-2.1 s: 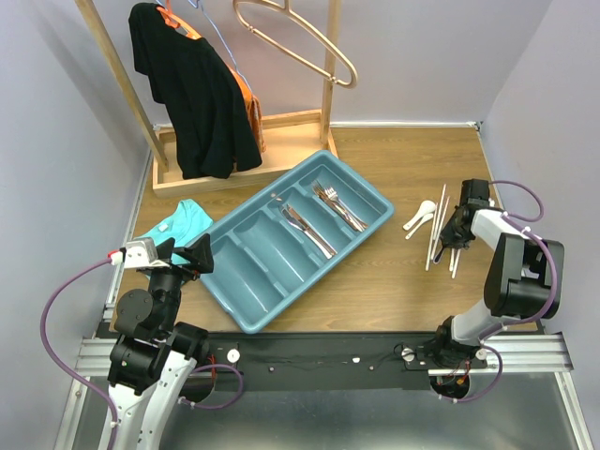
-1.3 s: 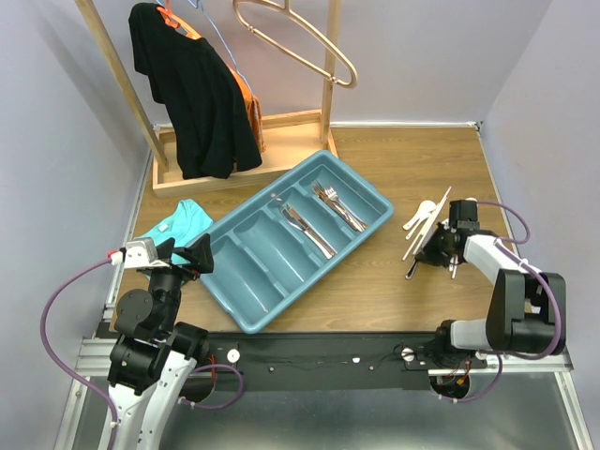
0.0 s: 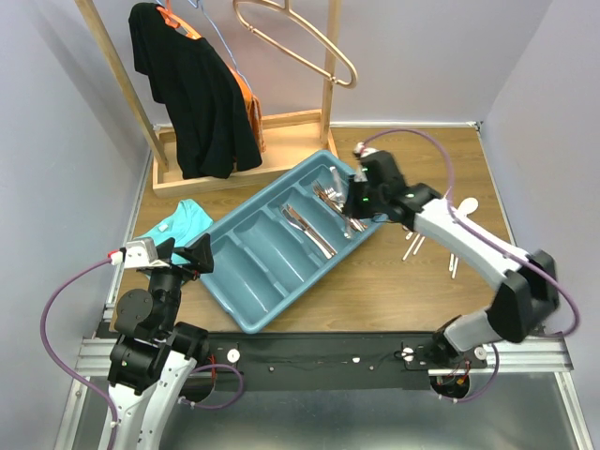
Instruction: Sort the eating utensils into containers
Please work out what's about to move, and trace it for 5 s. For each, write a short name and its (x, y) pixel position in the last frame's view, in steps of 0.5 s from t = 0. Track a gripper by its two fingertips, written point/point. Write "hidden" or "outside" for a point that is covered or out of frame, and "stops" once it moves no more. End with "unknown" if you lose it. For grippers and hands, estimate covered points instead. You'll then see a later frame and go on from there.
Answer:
metal table knife: (341, 202) (315, 226) (311, 230) stops
small white spoon: (454, 249) hidden (454, 249) (454, 249) (454, 249) (450, 249) (445, 249) (431, 240) (342, 242) (272, 246) (273, 253)
robot's right gripper: (345, 210)/(345, 210) (317, 231)/(317, 231) (319, 216)/(339, 211) (416, 196)/(437, 205) (441, 239)/(457, 250) (444, 245)/(453, 253) (444, 250)/(445, 250) (426, 236)/(426, 236) (313, 218)/(313, 218) (273, 251)/(275, 250) (271, 234)/(293, 225)

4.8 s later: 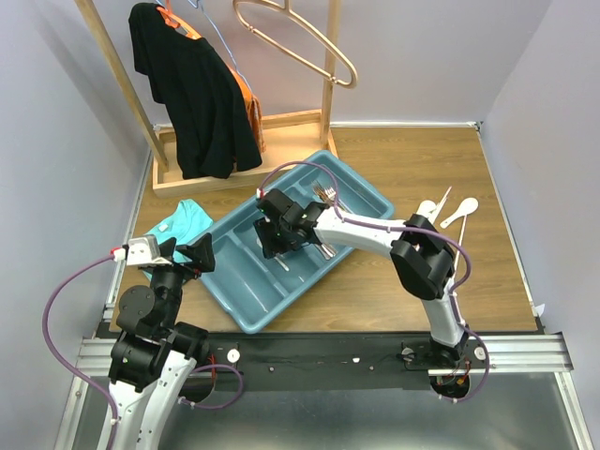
white soup spoon: (459, 213) (459, 213) (459, 213) (459, 213) (459, 213) (456, 203) (433, 178) (330, 203) (279, 232) (276, 251) (276, 253)
robot's right gripper: (265, 256)/(280, 249) (315, 200)/(340, 196) (430, 197)/(452, 209) (452, 211)/(463, 220) (452, 215)/(456, 219) (451, 208)/(453, 209) (432, 179)/(433, 179) (322, 197)/(323, 197) (276, 247)/(277, 246) (272, 253)/(285, 244) (345, 181)/(365, 181)

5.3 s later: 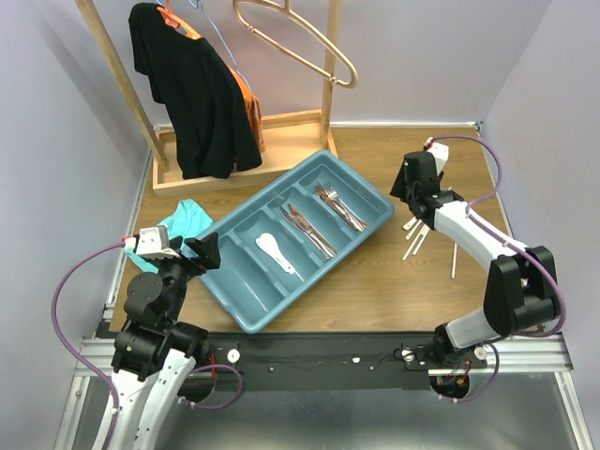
white soup spoon: (420, 215) (420, 215) (419, 214) (417, 212) (415, 211) (415, 211) (413, 210) (414, 184) (313, 212) (282, 249) (281, 264)
robot's right gripper: (398, 186)/(416, 192) (405, 205)/(419, 213) (417, 202)/(432, 212) (416, 197)/(431, 205) (415, 196)/(428, 202) (412, 199)/(426, 204) (411, 196)/(422, 200) (408, 165)/(421, 168) (300, 198)/(311, 193) (261, 242)/(271, 234) (267, 229)/(286, 217)

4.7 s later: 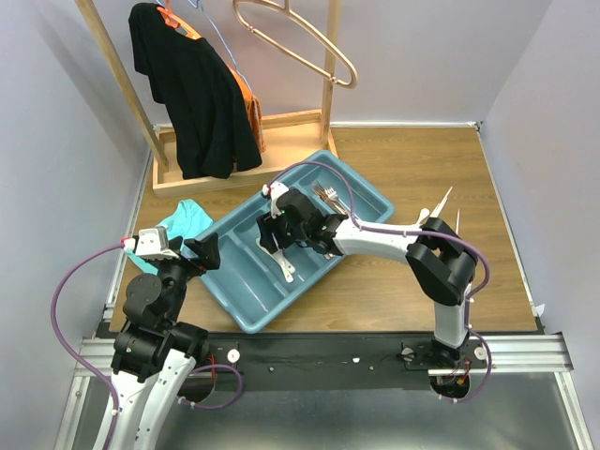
small white spoon: (418, 223) (418, 223) (418, 223) (418, 223) (416, 220) (421, 215) (364, 210) (291, 216) (280, 241) (284, 256) (284, 256)
robot's right gripper: (260, 244)/(275, 233) (299, 197)/(321, 191) (395, 197)/(412, 202) (410, 215)/(422, 221) (414, 217)/(421, 220) (422, 217)/(422, 217) (383, 186)/(383, 186) (289, 213)/(289, 213) (272, 244)/(274, 242) (278, 230)/(293, 221) (379, 187)/(397, 189)

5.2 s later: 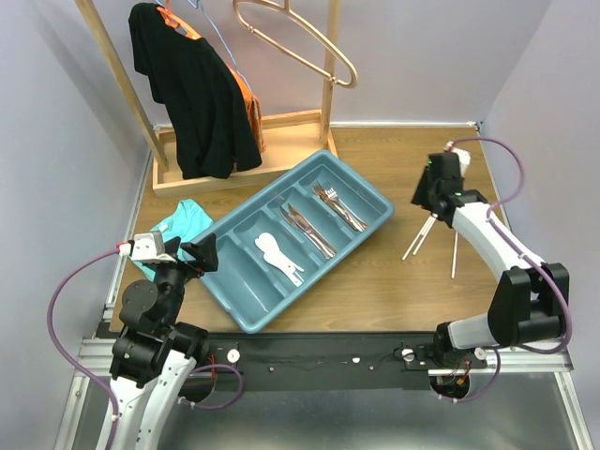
white chopstick: (456, 244) (456, 244) (455, 243) (455, 241) (452, 229) (406, 220) (308, 242) (232, 263) (241, 278) (241, 285) (242, 284)
robot's left gripper: (179, 236)/(212, 233) (176, 237)/(209, 234) (176, 237)/(209, 234) (176, 237)/(209, 234) (176, 237)/(209, 234) (179, 236)/(212, 233) (180, 236)/(214, 233) (174, 238)/(207, 234) (167, 238)/(201, 233) stops
robot's right gripper: (419, 198)/(436, 204) (452, 232)/(464, 242) (450, 245)/(458, 252) (452, 247)/(453, 248) (455, 240)/(455, 240) (419, 201)/(419, 201) (292, 225)/(292, 225) (236, 272)/(236, 272) (250, 289)/(252, 288) (261, 247)/(279, 237) (390, 211)/(411, 217)

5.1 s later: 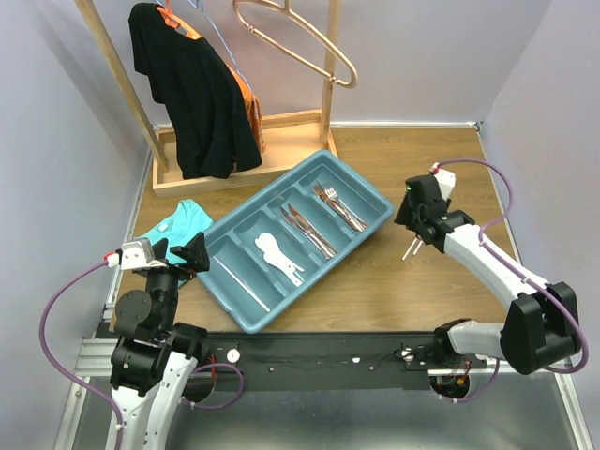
white chopstick: (422, 232) (422, 232) (420, 229) (416, 214) (415, 185) (304, 215) (263, 252) (237, 288) stops
robot's right gripper: (403, 216)/(422, 223) (409, 235)/(420, 240) (408, 239)/(413, 241) (413, 237)/(413, 237) (413, 202)/(413, 202) (312, 230)/(312, 230) (255, 265)/(255, 265) (252, 273)/(264, 264) (343, 206)/(362, 207) (418, 220)/(435, 228) (420, 241)/(430, 247)

